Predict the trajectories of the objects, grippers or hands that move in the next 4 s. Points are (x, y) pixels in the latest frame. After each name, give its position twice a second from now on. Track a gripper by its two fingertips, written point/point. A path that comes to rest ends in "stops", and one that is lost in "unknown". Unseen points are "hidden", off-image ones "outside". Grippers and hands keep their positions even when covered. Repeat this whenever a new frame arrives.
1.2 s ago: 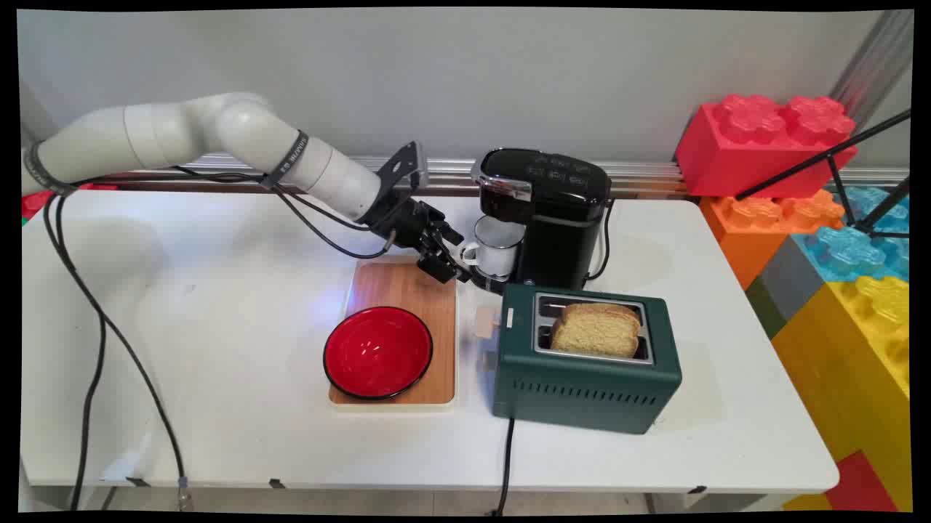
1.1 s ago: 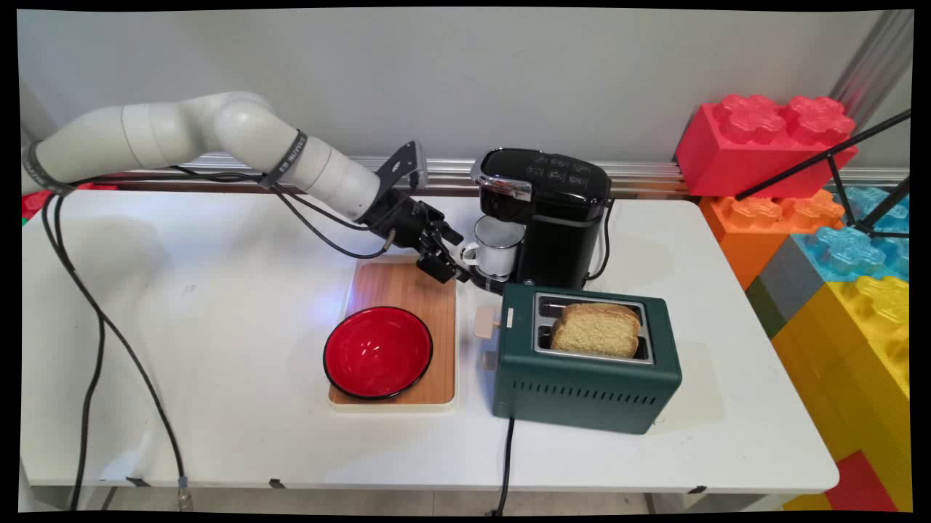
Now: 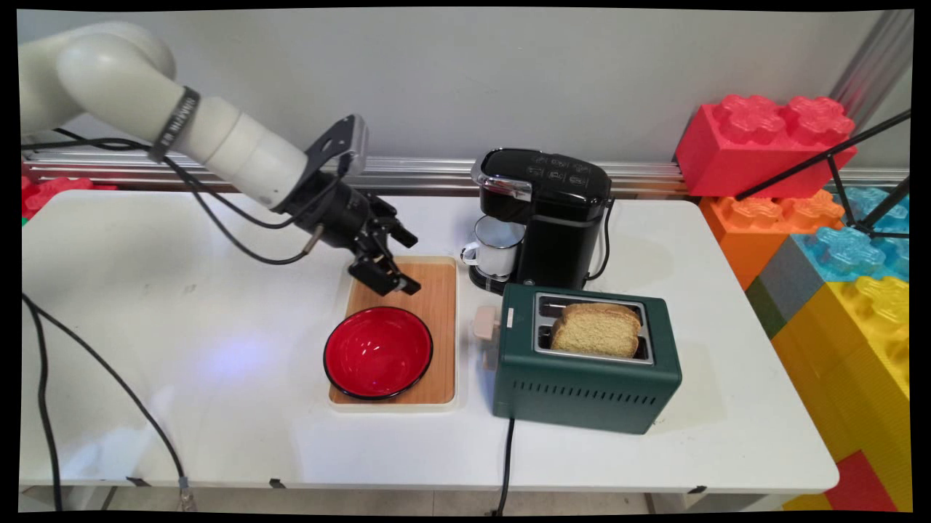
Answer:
robot gripper: (413, 241)/(416, 288) (398, 252)/(396, 304) (411, 259)/(403, 317) (427, 274)/(418, 318) (437, 294)/(431, 312) (453, 311)/(449, 318) (475, 314)/(472, 322) (486, 318)/(483, 325) (489, 325)/(485, 332)

